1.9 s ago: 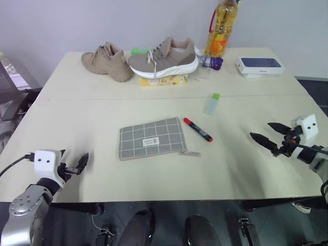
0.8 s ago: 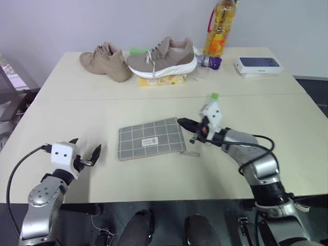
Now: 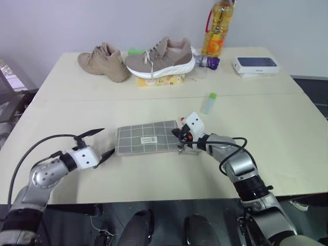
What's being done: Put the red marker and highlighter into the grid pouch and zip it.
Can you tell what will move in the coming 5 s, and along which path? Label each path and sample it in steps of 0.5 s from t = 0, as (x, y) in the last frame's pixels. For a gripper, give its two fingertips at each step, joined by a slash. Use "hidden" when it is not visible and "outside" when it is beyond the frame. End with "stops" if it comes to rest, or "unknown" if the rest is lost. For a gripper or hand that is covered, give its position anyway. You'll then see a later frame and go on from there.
gray grid pouch: (148, 137) (148, 137) (144, 129) (141, 120) (145, 118) (151, 117) (159, 117) (161, 109) (163, 106) (164, 101) (153, 105)
left gripper: (105, 129)/(116, 148) (131, 135)/(128, 145) (129, 132)/(127, 139) (126, 129)/(127, 134) (130, 127)/(131, 131) (135, 125)/(136, 128) (141, 122)/(143, 126) (143, 117)/(145, 121) (145, 115)/(147, 118) (143, 112)/(146, 115) (134, 116)/(137, 120)
right gripper: (171, 131)/(173, 130) (171, 131)/(173, 130) (174, 126)/(181, 119) (176, 120)/(189, 108) (166, 123)/(177, 112) (157, 126)/(162, 120) (145, 132)/(146, 130) (139, 132)/(140, 129) (136, 135)/(137, 132) (135, 136)/(138, 131) (169, 126)/(175, 116)

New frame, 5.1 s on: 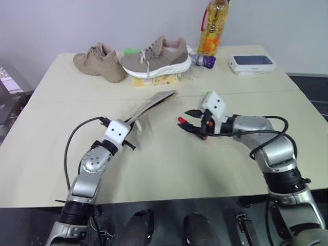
gray grid pouch: (151, 106) (146, 114) (146, 114) (151, 116) (154, 116) (156, 117) (164, 125) (158, 122) (145, 114) (141, 110) (146, 110)
red and black marker: (193, 129) (193, 129) (196, 120) (191, 118) (189, 121) (190, 121) (178, 129) (163, 125) (149, 117) (144, 113) (150, 114)
left gripper: (132, 117)/(135, 121) (129, 122)/(131, 126) (130, 122)/(132, 127) (135, 123)/(136, 127) (138, 124)/(139, 128) (139, 124)/(140, 128) (148, 130)/(148, 135) (142, 128)/(143, 133) (130, 122)/(132, 126) (127, 120)/(129, 124) (132, 120)/(134, 124)
right gripper: (177, 124)/(184, 113) (194, 133)/(200, 129) (197, 125)/(201, 119) (192, 122)/(196, 116) (192, 125)/(195, 120) (193, 126)/(196, 120) (182, 131)/(183, 126) (181, 125)/(186, 116) (191, 114)/(200, 104) (198, 107)/(211, 103) (202, 109)/(208, 105)

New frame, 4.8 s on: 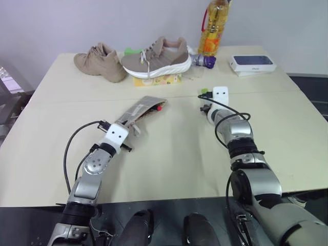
gray grid pouch: (141, 110) (154, 112) (160, 115) (166, 116) (172, 117) (179, 117) (178, 105) (177, 102) (173, 110) (166, 120) (162, 127)
red and black marker: (145, 113) (157, 114) (163, 117) (170, 118) (177, 117) (184, 116) (183, 102) (182, 99) hidden hidden hidden
green-capped highlighter: (206, 100) (194, 106) (187, 119) (185, 124) (183, 121) (180, 118) (179, 106) (178, 104) hidden hidden hidden
left gripper: (128, 120)/(130, 124) (138, 120)/(139, 124) (143, 122)/(145, 125) (148, 122)/(149, 126) (151, 122)/(154, 125) (155, 121)/(158, 125) (155, 113)/(158, 116) (155, 111)/(158, 114) (148, 118)/(154, 124) (137, 127)/(148, 138) (121, 136)/(136, 148)
right gripper: (204, 105)/(210, 104) (199, 116)/(205, 107) (193, 128)/(198, 119) (192, 132)/(196, 120) (189, 129)/(195, 111) (186, 127)/(193, 101) (176, 130)/(181, 114) (168, 120)/(170, 116) (180, 117)/(185, 112) (197, 127)/(207, 116) (214, 136)/(227, 121)

